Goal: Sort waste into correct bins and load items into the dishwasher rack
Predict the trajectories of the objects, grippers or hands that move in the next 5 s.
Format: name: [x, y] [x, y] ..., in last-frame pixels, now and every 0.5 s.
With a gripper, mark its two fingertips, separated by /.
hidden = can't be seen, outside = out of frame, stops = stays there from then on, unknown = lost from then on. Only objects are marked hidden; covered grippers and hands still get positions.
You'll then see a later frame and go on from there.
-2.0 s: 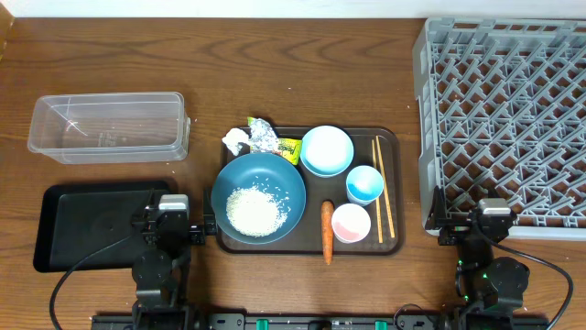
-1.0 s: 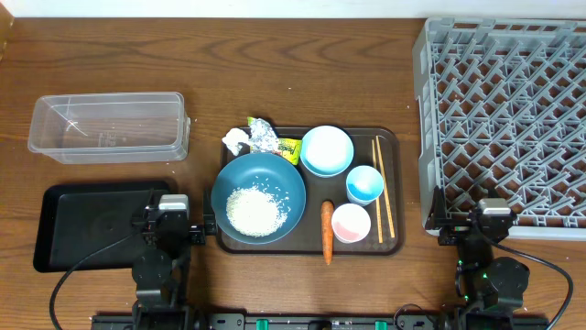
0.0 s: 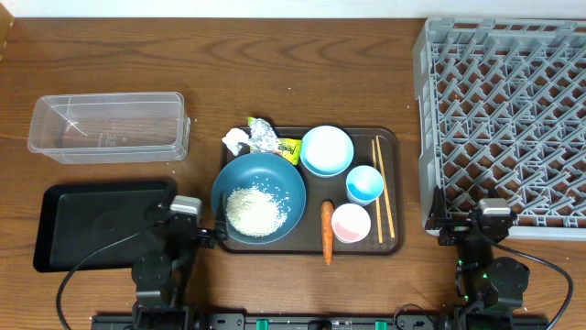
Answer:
robot's left gripper: [176, 184]/[223, 193] [240, 196]/[272, 235] [251, 205]/[278, 249] [252, 206]/[276, 248] [249, 203]/[273, 244] [217, 187]/[252, 215] [211, 211]/[246, 218] [195, 199]/[234, 195] [204, 210]/[245, 193] [227, 193]/[271, 180] [248, 184]/[290, 172]

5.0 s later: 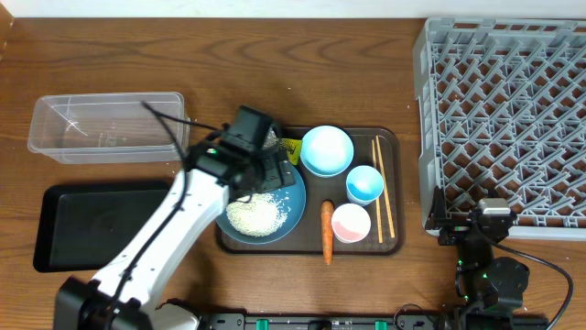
large dark blue bowl: [258, 198] [258, 198] [258, 198] [257, 199] [257, 199] [253, 203] [248, 205] [243, 207] [233, 208] [220, 208] [218, 208]
white rice: [255, 212] [257, 213] [258, 213] [258, 214] [257, 214] [254, 218] [249, 220] [243, 221] [234, 222] [223, 223] [219, 223]
robot's left gripper: [248, 184]/[290, 172] [266, 187]/[307, 182] [270, 192]/[309, 190] [281, 196]/[314, 195] [281, 198]/[308, 197] [286, 198]/[303, 197] [289, 197]/[300, 196] [291, 195]/[295, 195] [283, 197]/[284, 197] [269, 197]/[270, 197] [259, 194]/[260, 193]

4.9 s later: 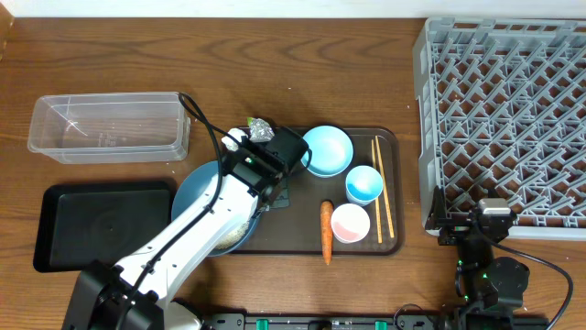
large dark blue bowl: [218, 208] [216, 207] [214, 206] [209, 203] [203, 201] [199, 199] [198, 199] [198, 199] [198, 203] [201, 204] [195, 208]
white rice: [221, 224] [215, 223] [210, 222] hidden hidden hidden [185, 198] [185, 198] [187, 204] [191, 205] [184, 212]
small black tray: [103, 225] [103, 225] [103, 226] [97, 226] [92, 227] [88, 227] stops
robot's left gripper: [262, 195]/[263, 195] [258, 192]/[259, 192] [253, 189]/[254, 189] [246, 180]/[247, 180] [223, 180]/[262, 179] [222, 190]/[260, 183] [227, 204]/[262, 198] [232, 201]/[250, 198] [244, 199]/[246, 198] stops

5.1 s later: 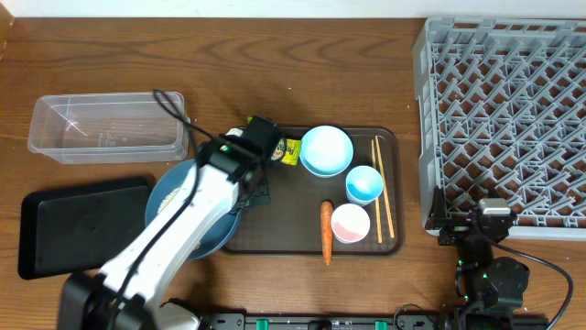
large dark blue bowl: [193, 209] [176, 214] [150, 216] [125, 208] [109, 197] [100, 188] [99, 191] [99, 193] [106, 195] [115, 198] [124, 200]
white rice: [182, 214] [165, 219] [140, 220] [119, 218] [111, 213] [108, 205] [110, 216] [112, 227] stops
robot's left gripper: [242, 197]/[243, 197] [231, 200]/[233, 199] [198, 195]/[199, 194] [171, 174]/[172, 173] [141, 153]/[142, 152] [106, 146]/[107, 145] [85, 155]/[85, 154] [66, 160]/[66, 159] [61, 159]/[60, 158] [69, 157]/[69, 156] [86, 166]/[85, 165]

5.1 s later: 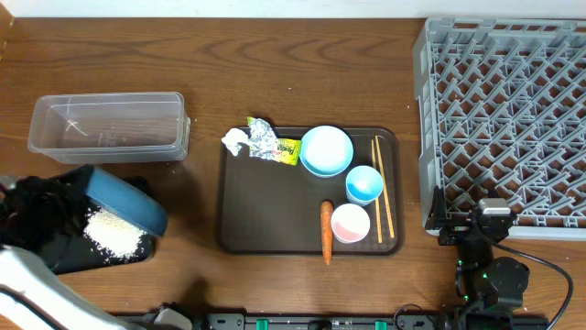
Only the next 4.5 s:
large dark blue bowl: [125, 201] [173, 218] [204, 214] [233, 193] [234, 193] [245, 195] stops
robot's left gripper: [94, 168]/[93, 167] [185, 177]/[186, 177] [242, 179]/[243, 179] [274, 172]/[275, 172] [276, 180]/[281, 179] [274, 190]/[291, 187] [273, 195]/[291, 191] [292, 215]/[316, 215] [267, 214]/[309, 209] [215, 198]/[258, 181]

